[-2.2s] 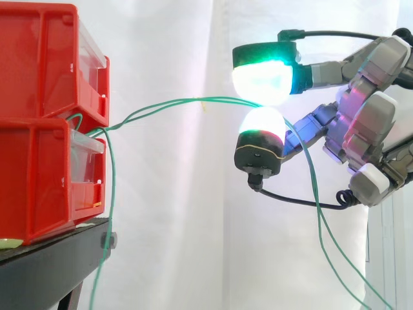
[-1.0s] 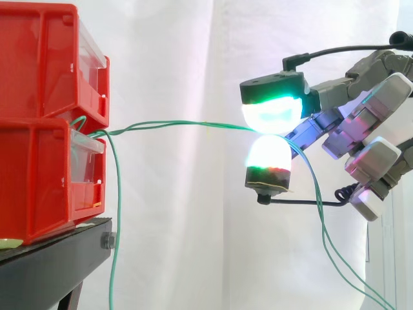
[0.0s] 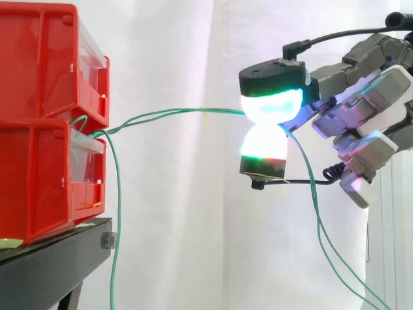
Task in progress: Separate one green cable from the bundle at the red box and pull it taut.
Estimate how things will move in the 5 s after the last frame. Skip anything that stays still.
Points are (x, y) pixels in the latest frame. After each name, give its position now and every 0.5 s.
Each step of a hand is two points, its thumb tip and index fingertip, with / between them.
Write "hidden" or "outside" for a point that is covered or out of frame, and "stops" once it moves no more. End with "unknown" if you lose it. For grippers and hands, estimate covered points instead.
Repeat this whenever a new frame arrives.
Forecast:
green cable with yellow tag: (276, 123) (275, 125) (277, 121) (281, 110) (283, 110) (283, 113) (279, 111) (280, 116) (283, 117) (270, 115) (272, 115)
plain green cable: (275, 123) (274, 124) (276, 121) (281, 112) (281, 110) (281, 112) (281, 113) (277, 114) (284, 119) (206, 165) (181, 182)
five-fingered robot hand: (268, 117)/(266, 130) (270, 121)/(267, 133) (271, 118)/(268, 130) (269, 100)/(267, 113) (261, 82)/(267, 110) (250, 76)/(266, 113) (263, 102)/(267, 116) (272, 110)/(265, 121) (242, 59)/(267, 116) (254, 94)/(267, 119) (257, 103)/(267, 120)

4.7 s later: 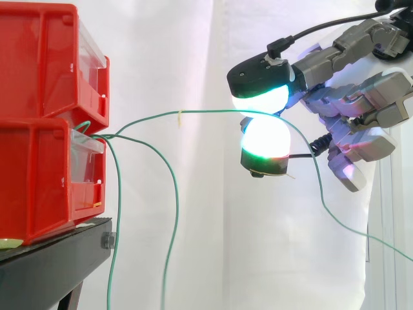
green cable with yellow tag: (265, 114) (276, 116) (276, 117) (275, 121) (273, 126) (274, 122) (273, 119) (272, 120) (270, 123) (266, 127) (262, 123)
plain green cable: (176, 184) (185, 181) (182, 182) (179, 183) (176, 185) (176, 185) (173, 185) (171, 186) (170, 186) (165, 188) (166, 188)
five-fingered robot hand: (258, 108)/(267, 121) (256, 100)/(267, 119) (257, 101)/(267, 121) (260, 106)/(267, 124) (264, 117)/(266, 130) (263, 114)/(264, 127) (262, 111)/(261, 124) (263, 112)/(259, 124) (261, 115)/(258, 127) (258, 119)/(255, 131) (257, 116)/(251, 127)

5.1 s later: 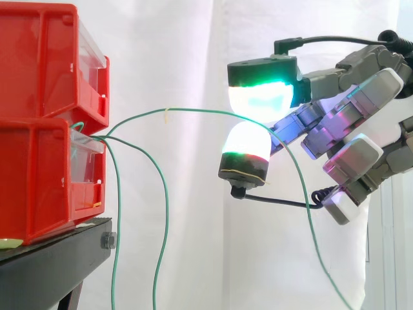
green cable with yellow tag: (258, 123) (258, 124) (257, 124) (257, 124) (258, 126) (262, 130) (265, 132) (272, 129) (265, 126) (257, 122) (253, 115)
plain green cable: (165, 188) (165, 189) (165, 189) (165, 189) (165, 189) (165, 189) (164, 188) (161, 186) (155, 183) (152, 181) (151, 179)
five-fingered robot hand: (257, 116)/(250, 127) (260, 108)/(250, 128) (264, 113)/(251, 128) (267, 117)/(251, 129) (267, 122)/(250, 129) (268, 125)/(251, 131) (269, 125)/(252, 131) (284, 126)/(264, 132) (341, 127)/(317, 133) (388, 122)/(367, 129) (406, 108)/(398, 118)

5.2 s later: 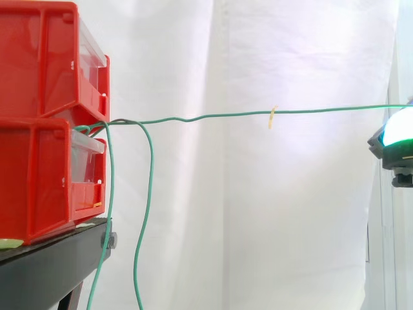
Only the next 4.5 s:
green cable with yellow tag: (252, 113) (252, 115) (252, 116) (252, 108) (255, 88) (269, 55) (274, 41) stops
five-fingered robot hand: (412, 102)/(410, 113) (412, 108)/(412, 118) (412, 118)/(412, 127) (412, 109)/(409, 117) (410, 83)/(390, 93) (395, 49)/(368, 55) (388, 35)/(359, 40) stops

